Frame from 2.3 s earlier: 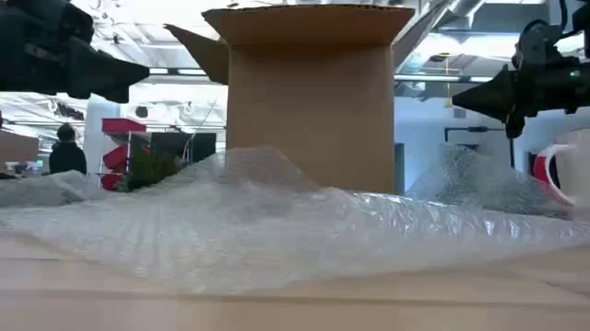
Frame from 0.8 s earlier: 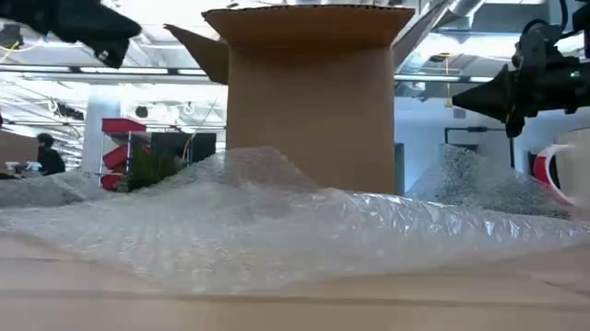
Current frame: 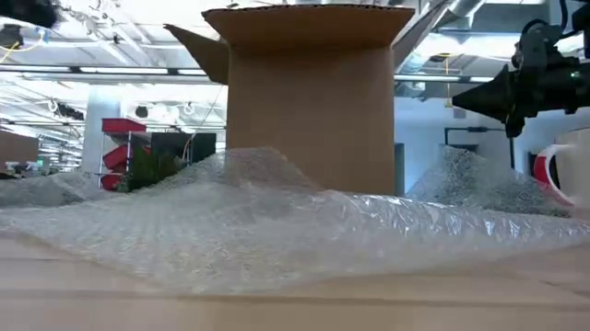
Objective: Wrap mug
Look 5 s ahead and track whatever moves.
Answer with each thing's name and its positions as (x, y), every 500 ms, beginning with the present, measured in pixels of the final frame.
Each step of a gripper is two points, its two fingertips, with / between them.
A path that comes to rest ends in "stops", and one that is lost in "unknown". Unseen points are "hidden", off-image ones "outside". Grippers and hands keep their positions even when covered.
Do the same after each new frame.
green patterned mug: hidden hidden hidden hidden (16, 43) (73, 17) (129, 64) (35, 115) (51, 120) (44, 117) (50, 134)
left gripper: outside outside outside outside outside outside outside (65, 51)/(55, 46) (85, 60)/(76, 55) (81, 60)/(72, 55) (115, 106)/(78, 97)
right gripper: (453, 101)/(454, 97) (453, 92)/(454, 89) (453, 86)/(454, 82) (453, 87)/(454, 84) (453, 85)/(454, 81) (458, 65)/(460, 61) (478, 18)/(479, 14) (466, 30)/(469, 27) (460, 139)/(452, 133) (458, 174)/(452, 172) (459, 177)/(453, 175)

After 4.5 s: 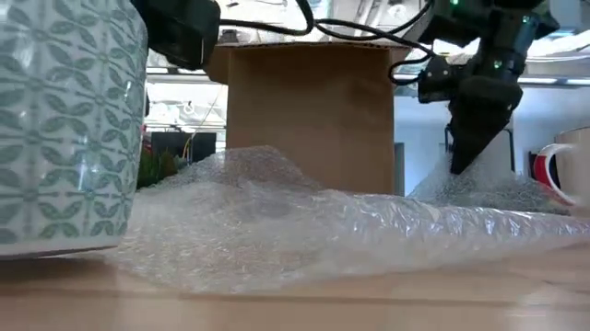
green patterned mug: (44, 117) (50, 134) (50, 134) (56, 134) stops
bubble wrap sheet: (295, 225) (299, 223) (346, 188) (352, 208) (351, 227) (348, 234) stops
left gripper: (81, 60)/(72, 55) (115, 106)/(78, 97) (182, 211)/(174, 210) (192, 215)/(185, 214) (164, 207)/(150, 207) (138, 202)/(127, 202) (131, 202)/(121, 202) (129, 202)/(120, 202) stops
right gripper: (458, 174)/(452, 172) (459, 177)/(453, 175) outside outside outside outside (489, 20)/(496, 9) outside (364, 25)/(387, 2) (339, 47)/(343, 9) (349, 12)/(352, 6)

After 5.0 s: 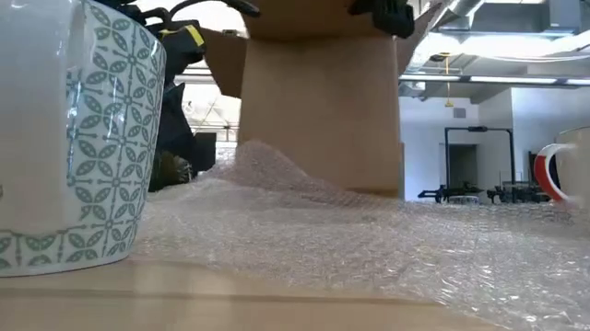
open cardboard box: (320, 103) (392, 99) (391, 99) (391, 97) (383, 77) (382, 84) (401, 118) (407, 129) stops
left gripper: (127, 199)/(118, 199) (125, 197)/(116, 197) (238, 113)/(233, 109) (332, 89)/(328, 85) (358, 118)/(352, 114) (355, 121)/(348, 117) (358, 154)/(351, 150) (353, 127)/(346, 124) (323, 85)/(315, 87) (309, 68)/(300, 73) (289, 69)/(280, 75)
right gripper: (349, 12)/(352, 6) outside outside outside outside (433, 14)/(437, 8) (441, 45)/(444, 39) (446, 62)/(449, 56) (454, 74)/(457, 49) (465, 42)/(469, 22) (471, 17)/(476, 3)

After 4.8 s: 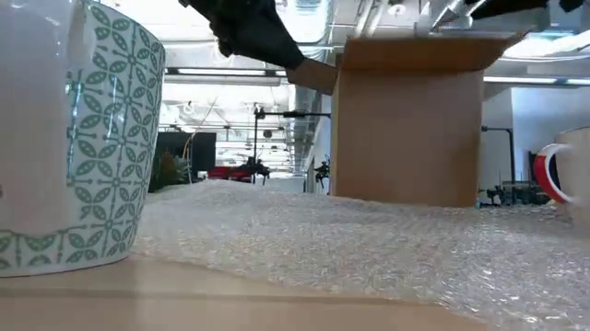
green patterned mug: (59, 134) (59, 134) (59, 134) (59, 134) (59, 134) (59, 134) (59, 134) (59, 134) (58, 148) (56, 164) (85, 173)
bubble wrap sheet: (348, 240) (348, 240) (348, 240) (348, 240) (355, 241) (365, 242) (373, 240) (373, 243) stops
left gripper: (303, 62)/(295, 67) (267, 80)/(259, 88) (231, 98)/(222, 109) (210, 110)/(200, 121) (212, 109)/(200, 121) (222, 102)/(208, 115) (216, 97)/(203, 111) (212, 99)/(199, 113) (185, 124)/(172, 132) (152, 154)/(138, 156) (143, 135)/(130, 136)
right gripper: (471, 17)/(476, 3) outside outside (586, 171)/(572, 167) (540, 197)/(519, 191) (462, 240)/(431, 229) (389, 238)/(372, 230) (468, 207)/(434, 207) (500, 190)/(462, 193) (510, 178)/(474, 180) (495, 198)/(462, 194)

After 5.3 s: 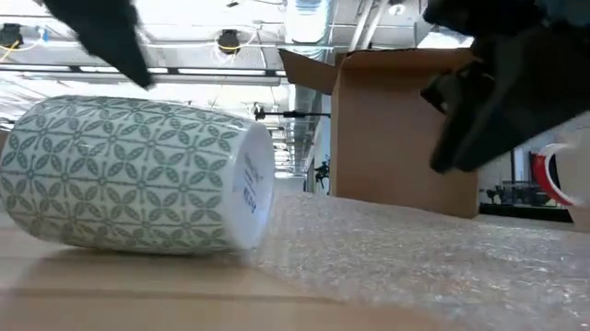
green patterned mug: (136, 175) (136, 173) (217, 120) (298, 67) (363, 93) (368, 145) (379, 156) (397, 161) (407, 165) stops
left gripper: (152, 85)/(146, 88) outside outside (300, 3)/(281, 11) (354, 45)/(336, 50) (374, 109)/(365, 106) (383, 121)/(377, 116) (385, 97)/(374, 94) (384, 79)/(371, 77) outside outside

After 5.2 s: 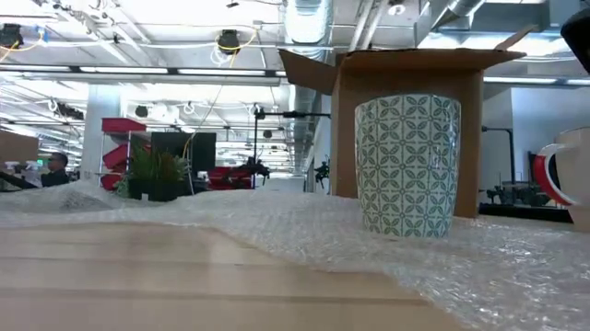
left gripper: outside (242, 21)/(236, 6) (242, 25)/(242, 4) (244, 36)/(250, 11) (259, 67)/(268, 49) (243, 119)/(254, 110) (218, 140)/(226, 132) (216, 133)/(224, 121) stops
right gripper: outside outside outside (563, 130)/(551, 119) (545, 129)/(533, 117) (518, 78)/(510, 74) outside (388, 8)/(381, 4) (386, 8)/(379, 4) (383, 8)/(375, 4) outside

